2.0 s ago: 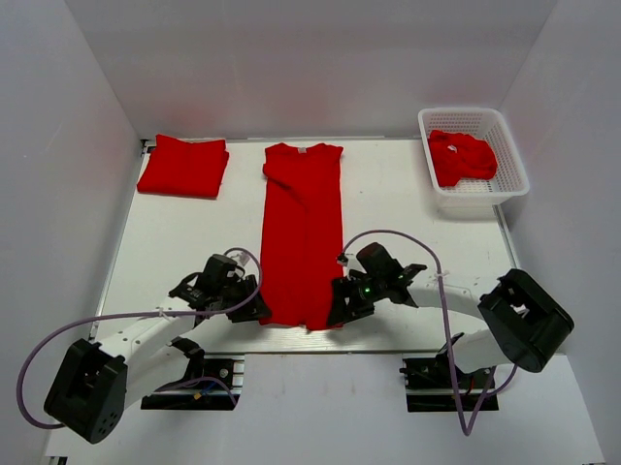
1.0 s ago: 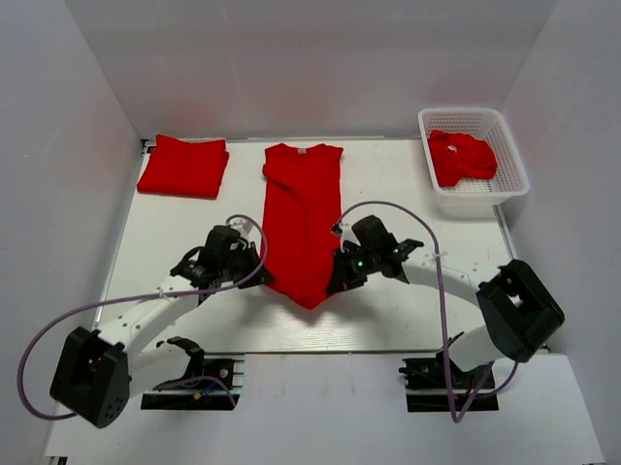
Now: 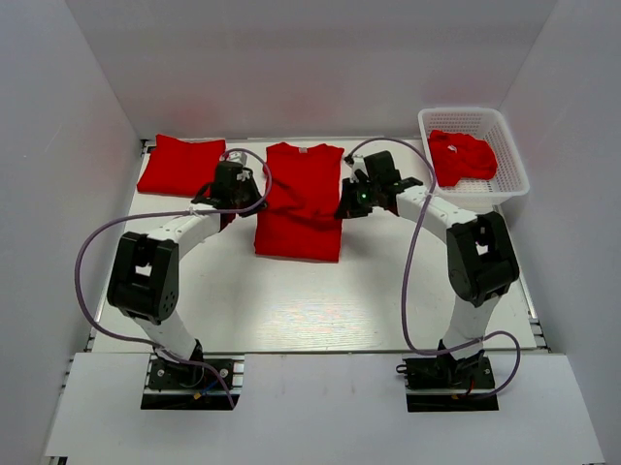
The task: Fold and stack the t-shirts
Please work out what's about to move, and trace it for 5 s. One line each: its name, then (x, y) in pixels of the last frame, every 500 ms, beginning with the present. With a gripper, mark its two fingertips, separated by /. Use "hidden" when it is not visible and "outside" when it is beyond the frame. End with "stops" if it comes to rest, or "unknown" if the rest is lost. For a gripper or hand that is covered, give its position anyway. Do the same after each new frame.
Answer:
red t-shirt: (301, 203) (301, 202) (301, 202) (301, 201) (301, 201) (301, 204) (303, 222) (304, 238) (301, 226) (300, 215) (302, 207)
robot's left gripper: (267, 204)/(267, 204) (272, 203)/(272, 203) (246, 175)/(267, 162) (249, 224)/(272, 216) (247, 243)/(271, 238) (265, 248)/(265, 248) (269, 267)/(269, 267) (267, 260)/(267, 260) (256, 216)/(256, 216) (261, 189)/(261, 189) (267, 182)/(270, 180)
robot's right gripper: (335, 216)/(335, 216) (336, 213)/(336, 213) (327, 178)/(347, 178) (335, 228)/(354, 227) (323, 249)/(341, 249) (331, 251)/(331, 251) (344, 268)/(344, 268) (351, 258)/(351, 258) (341, 215)/(341, 215) (343, 196)/(343, 196) (339, 184)/(341, 185)

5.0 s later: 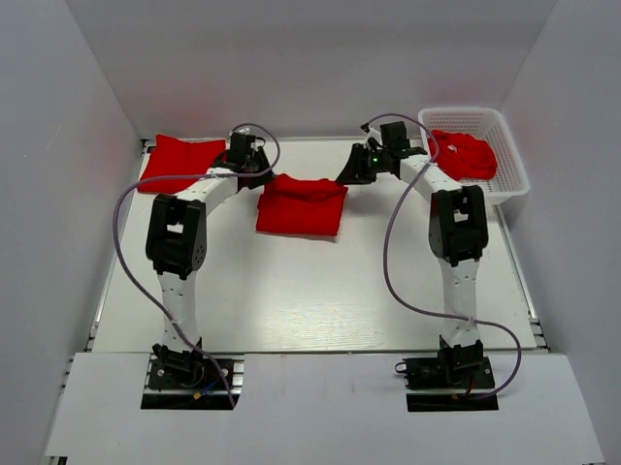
red t-shirt: (302, 206) (302, 206) (303, 205) (304, 203) (305, 200) (306, 200) (305, 200) (302, 200) (274, 186) (236, 172) (214, 160)
robot's left gripper: (263, 182)/(274, 177) (261, 171)/(284, 165) (281, 179)/(302, 176) (278, 179)/(296, 175) (269, 180)/(292, 175) (260, 185)/(285, 184) (274, 192)/(284, 194) (279, 192)/(279, 192) (259, 156)/(259, 156) (225, 143)/(225, 143) (204, 116)/(204, 116)
robot's right gripper: (336, 180)/(343, 182) (336, 168)/(354, 171) (315, 188)/(330, 189) (320, 182)/(333, 190) (328, 180)/(341, 186) (338, 179)/(353, 176) (341, 188)/(357, 187) (348, 201)/(367, 200) (355, 197)/(376, 195) stops

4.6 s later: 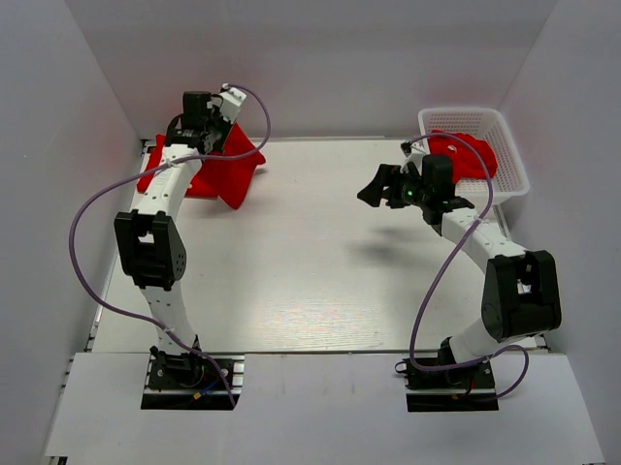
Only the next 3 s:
red t-shirt: (227, 168) (209, 157) (198, 156) (192, 161) (186, 165) stops
robot's left gripper: (219, 137)/(219, 137) (199, 117)/(199, 117) (190, 132)/(190, 132) (169, 141)/(169, 141) (145, 145)/(174, 148) (157, 142)/(186, 140) (247, 215)/(277, 216)
robot's right gripper: (359, 194)/(380, 194) (358, 192)/(379, 193) (356, 187)/(377, 189) (353, 185)/(373, 187) (350, 181)/(369, 183) (352, 187)/(373, 189) (363, 235)/(388, 233)

